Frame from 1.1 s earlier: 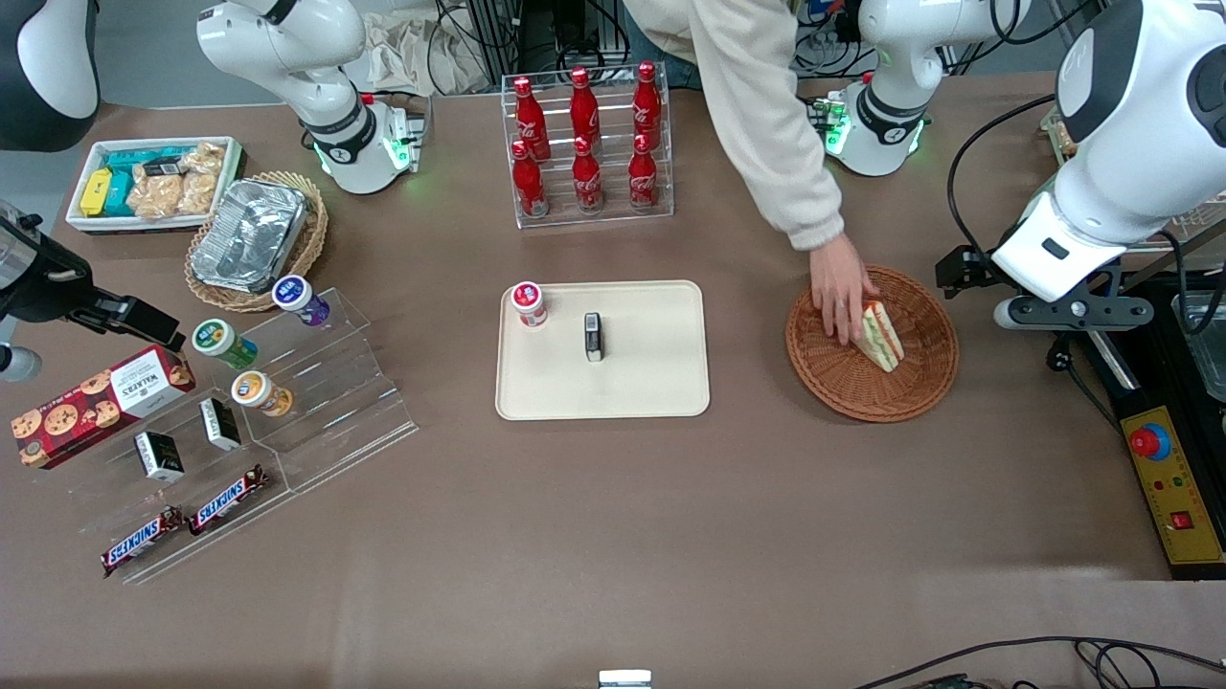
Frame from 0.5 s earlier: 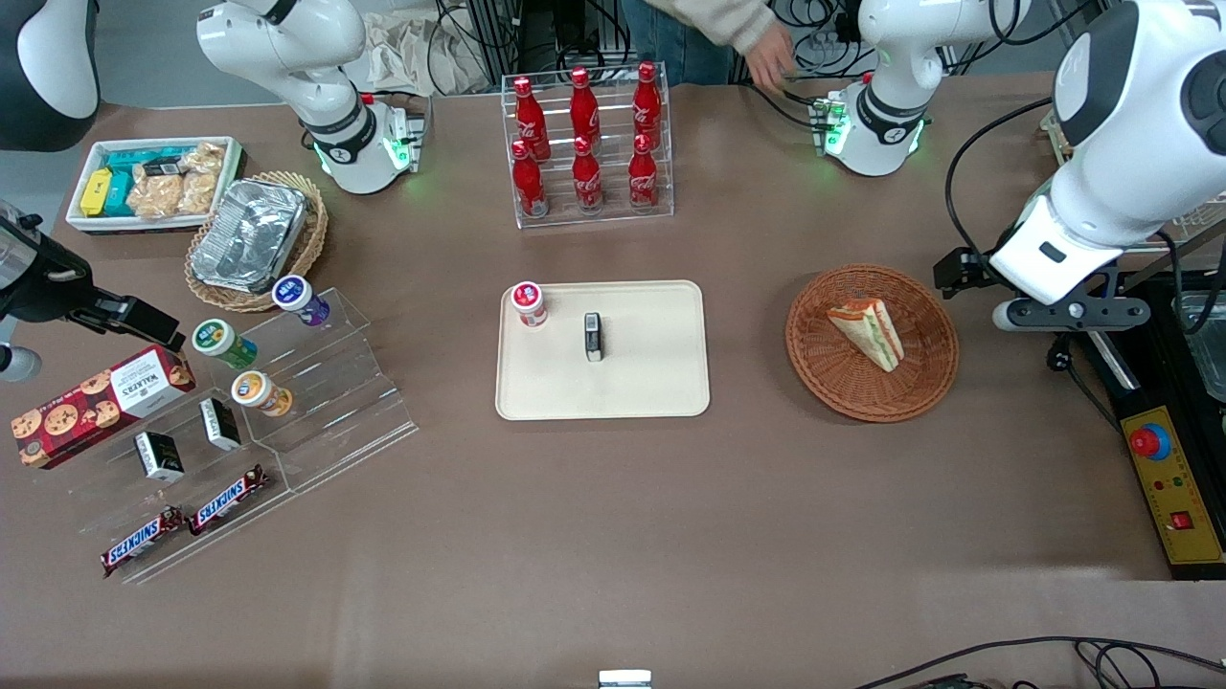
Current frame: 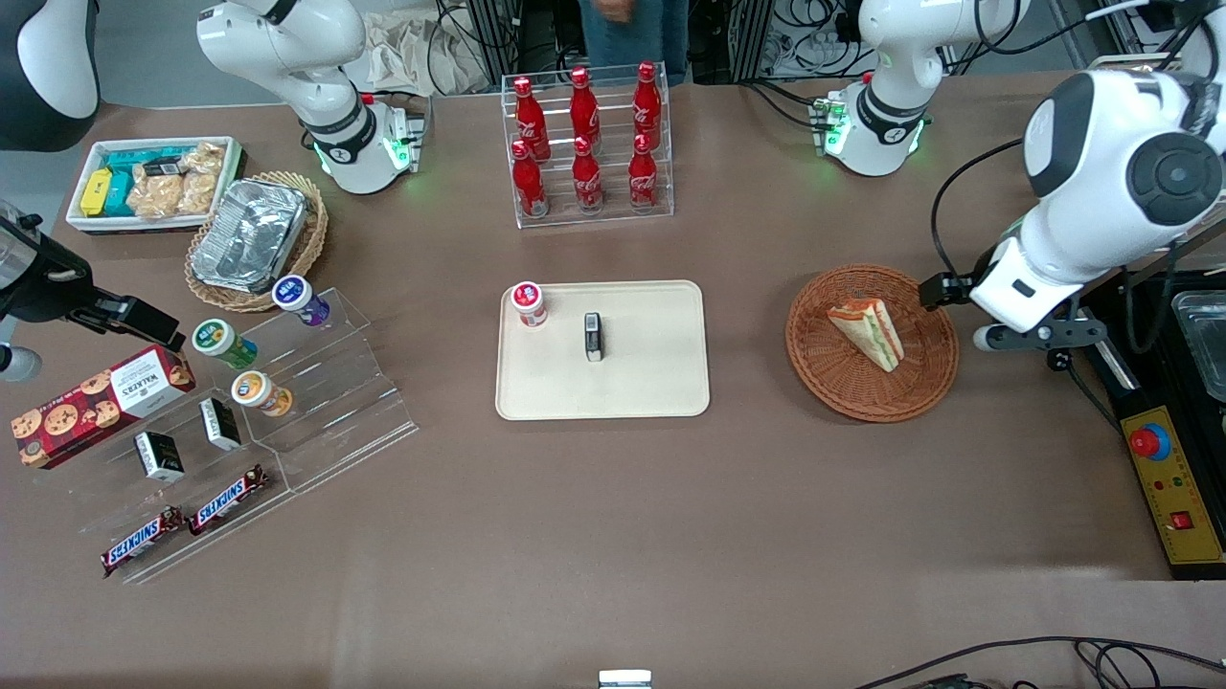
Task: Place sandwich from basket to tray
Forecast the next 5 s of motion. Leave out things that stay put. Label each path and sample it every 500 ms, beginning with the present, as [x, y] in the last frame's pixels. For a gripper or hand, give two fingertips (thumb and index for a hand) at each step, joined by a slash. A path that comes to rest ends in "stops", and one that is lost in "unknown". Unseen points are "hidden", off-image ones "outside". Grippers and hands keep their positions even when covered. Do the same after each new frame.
wrapped triangular sandwich: [870, 333] [870, 333] [870, 333] [870, 333] [870, 333] [870, 333] [870, 333] [875, 337] [884, 345] [908, 330] [888, 321]
human hand: [628, 13]/[621, 23] outside outside outside outside outside outside outside [467, 17]/[462, 29] [604, 31]/[593, 41] [701, 41]/[688, 51]
gripper: [929, 306]/[994, 300] [915, 314]/[973, 303] [897, 324]/[944, 303] [878, 328]/[921, 302] [870, 334]/[907, 303] [864, 342]/[897, 309] [855, 339]/[888, 308] [857, 333]/[871, 319] [874, 336]/[879, 330] [902, 321]/[908, 315] [924, 294]/[932, 288]

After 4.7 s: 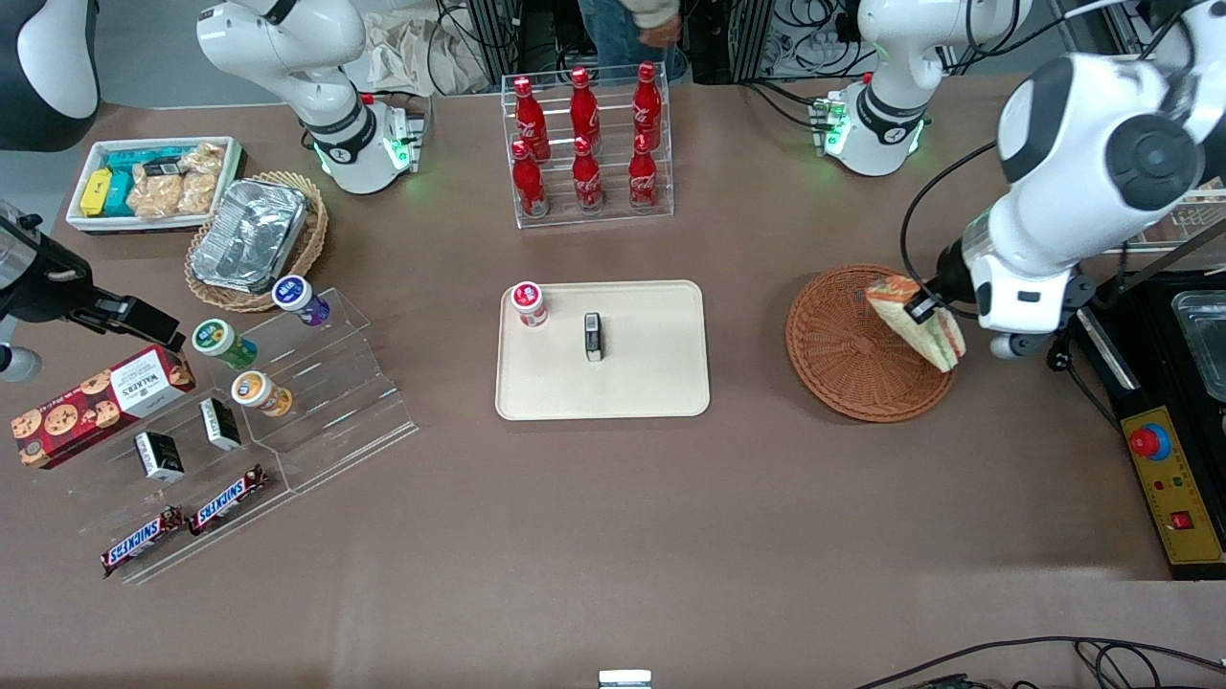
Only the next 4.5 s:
wrapped triangular sandwich: [919, 322] [865, 320] [810, 319] [753, 321] [690, 343] [678, 350] stops
human hand: [672, 38]/[659, 48] [723, 44]/[709, 54] [773, 49]/[760, 60] [811, 51]/[798, 62] [778, 33]/[764, 44] [670, 50]/[663, 59] [692, 51]/[684, 63] [734, 37]/[723, 49] [742, 18]/[732, 31] [701, 19]/[693, 34]
gripper: [914, 309]/[921, 303] [905, 291]/[914, 284] [838, 287]/[848, 284] [739, 289]/[749, 288] [681, 316]/[690, 315] [671, 333]/[680, 333] [664, 337]/[699, 336] [710, 351]/[765, 344] [830, 322]/[894, 317] [938, 295]/[1012, 287]

